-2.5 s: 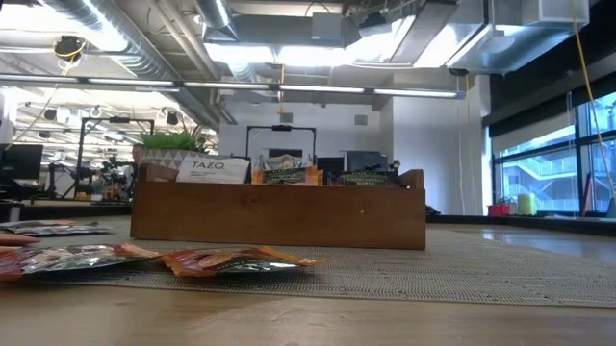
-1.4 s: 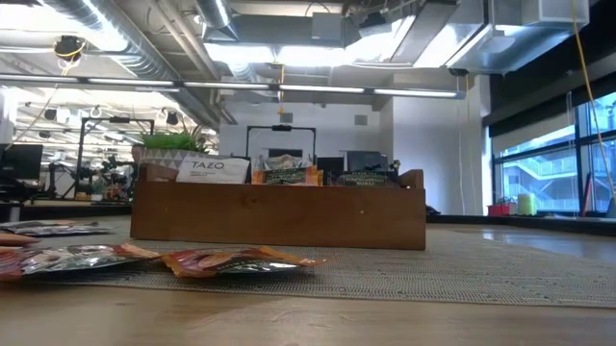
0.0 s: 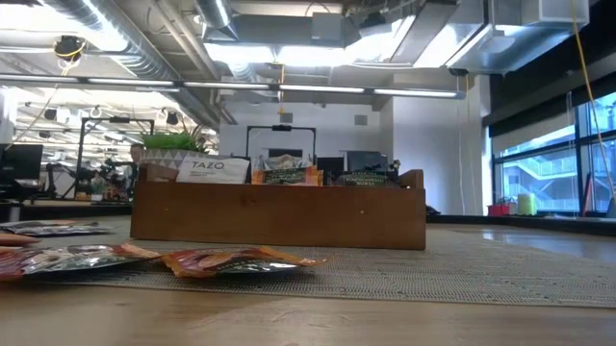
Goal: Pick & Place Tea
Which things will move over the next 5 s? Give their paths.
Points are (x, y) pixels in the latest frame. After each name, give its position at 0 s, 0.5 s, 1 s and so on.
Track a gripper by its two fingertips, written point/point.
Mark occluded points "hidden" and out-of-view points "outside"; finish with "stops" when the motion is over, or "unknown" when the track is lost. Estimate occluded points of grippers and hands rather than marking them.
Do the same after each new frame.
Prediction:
orange peach tea packet: hidden hidden hidden hidden hidden hidden hidden (278, 40) (279, 136) (283, 183) (285, 193)
robot's right gripper: outside outside outside outside outside outside outside outside (289, 119)/(289, 119) (292, 163)/(292, 163) (297, 170)/(298, 168)

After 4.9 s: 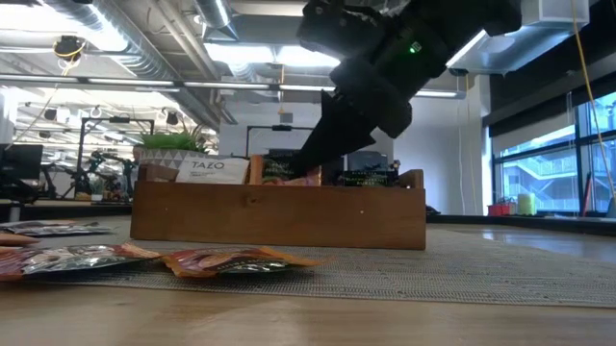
orange peach tea packet: (241, 261) (241, 261) (241, 261) (241, 261) (241, 262) (235, 263) (227, 262) (231, 259) (231, 257) (237, 196) (243, 147)
shiny orange tea packet: (75, 261) (75, 261) (75, 261) (75, 261) (75, 261) (71, 261) (69, 261) (73, 261) (74, 261) (65, 260) (58, 259)
robot's left gripper: outside outside (218, 60)/(211, 43) (223, 208)/(220, 205) (204, 259)/(201, 261) (205, 256)/(203, 258) (189, 238)/(187, 238) (179, 263)/(178, 265) (177, 271)/(176, 274) (177, 271)/(176, 274) (201, 115)/(198, 99)
robot's right gripper: (297, 168)/(297, 168) (299, 127)/(302, 125) (348, 147)/(321, 141) (351, 210)/(315, 184) (358, 214)/(318, 185) (338, 278)/(300, 240) (333, 275)/(297, 237) (313, 257)/(285, 221) (307, 250)/(282, 216) (298, 244)/(297, 242) (352, 4)/(350, 4)

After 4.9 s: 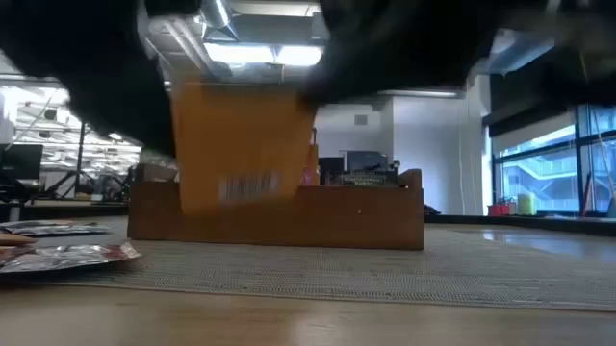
robot's left gripper: (185, 162)/(181, 152) outside outside outside outside outside outside outside outside outside outside
robot's right gripper: (307, 96)/(307, 96) outside outside outside outside outside outside outside outside outside outside

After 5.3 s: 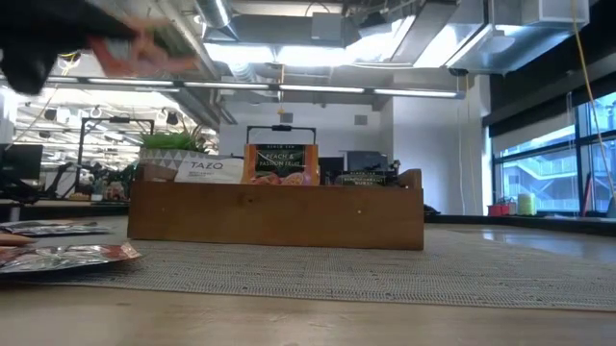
orange peach tea packet: (142, 47) (154, 8) hidden hidden hidden hidden (254, 23) (279, 137) (283, 164) (283, 178) (281, 187)
robot's left gripper: (133, 33)/(133, 31) outside outside outside outside outside outside (184, 4)/outside stops
robot's right gripper: outside outside outside outside outside outside (279, 4)/(279, 5) (297, 124)/(297, 124) (304, 147)/(304, 147) (299, 168)/(299, 168) (291, 174)/(291, 174)

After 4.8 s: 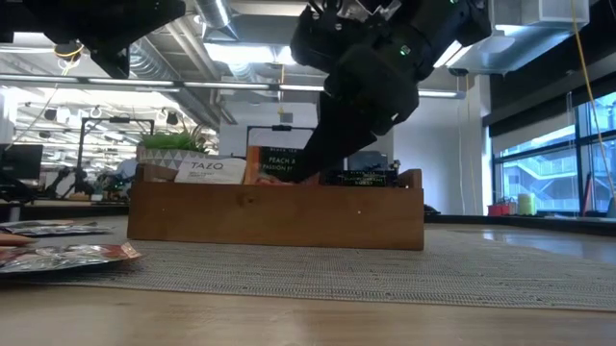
shiny orange tea packet: (58, 259) (58, 259) (58, 259) (58, 259) (58, 259) (57, 259) (55, 259) (51, 257) (57, 255) (50, 251) (49, 245)
robot's left gripper: (183, 4)/outside (183, 10)/outside (183, 13)/outside (183, 13)/outside (166, 9)/outside (70, 155)/(48, 137) (57, 233)/(40, 229) (48, 248)/(38, 248) (60, 257)/(54, 258) (61, 270)/(56, 272) (60, 269)/(55, 272)
robot's right gripper: (296, 178)/(296, 178) (292, 174)/(292, 173) (284, 143)/(288, 141) (281, 145)/(285, 143) (275, 121)/(273, 124) (247, 72)/(232, 80) (176, 174)/(170, 164) (171, 168)/(164, 156) (139, 213)/(133, 191) (118, 262)/(115, 234) (104, 244)/(103, 238)

